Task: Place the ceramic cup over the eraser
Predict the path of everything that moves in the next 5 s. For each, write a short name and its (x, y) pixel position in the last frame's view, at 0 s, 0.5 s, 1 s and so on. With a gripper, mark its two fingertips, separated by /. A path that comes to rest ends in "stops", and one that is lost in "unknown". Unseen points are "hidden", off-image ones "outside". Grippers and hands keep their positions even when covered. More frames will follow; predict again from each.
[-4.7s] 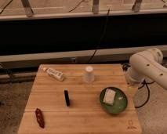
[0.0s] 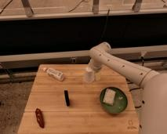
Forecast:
robot's right gripper: (97, 81)/(89, 68) (95, 82)/(87, 69) (95, 81)/(86, 68) (95, 79)/(86, 67) (94, 79)/(85, 67) (93, 80)/(83, 70) (90, 79)/(85, 73) (88, 76)/(88, 75) (88, 76)/(87, 75) (87, 75)/(86, 74) (86, 73)/(86, 72)

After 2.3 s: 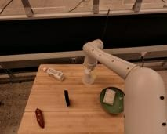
white ceramic cup: (88, 77) (88, 76) (88, 76) (87, 76) (87, 75) (86, 75) (86, 74) (85, 75) (82, 78) (78, 82) (75, 82)
robot's right gripper: (93, 80)/(84, 69) (91, 80)/(84, 72) (89, 77)/(87, 75) (88, 76)/(87, 75) (87, 76)/(86, 75) (86, 74)/(86, 73) (86, 72)/(85, 71) (85, 72)/(84, 71) (82, 75)/(81, 74) (77, 79)/(77, 79) (76, 78)/(75, 78)

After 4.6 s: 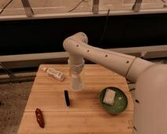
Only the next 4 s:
white ceramic cup: (77, 83) (75, 82) (73, 82) (70, 88) (67, 93) (67, 96) (67, 98) (68, 99) (68, 99)
robot's right gripper: (77, 80)/(76, 79) (76, 77)/(75, 77) (73, 80)/(72, 79) (70, 86)/(69, 85) (67, 90)/(66, 89) (66, 93)/(65, 92) (67, 94)/(66, 94) (71, 97)/(63, 94) (75, 98)/(59, 92)

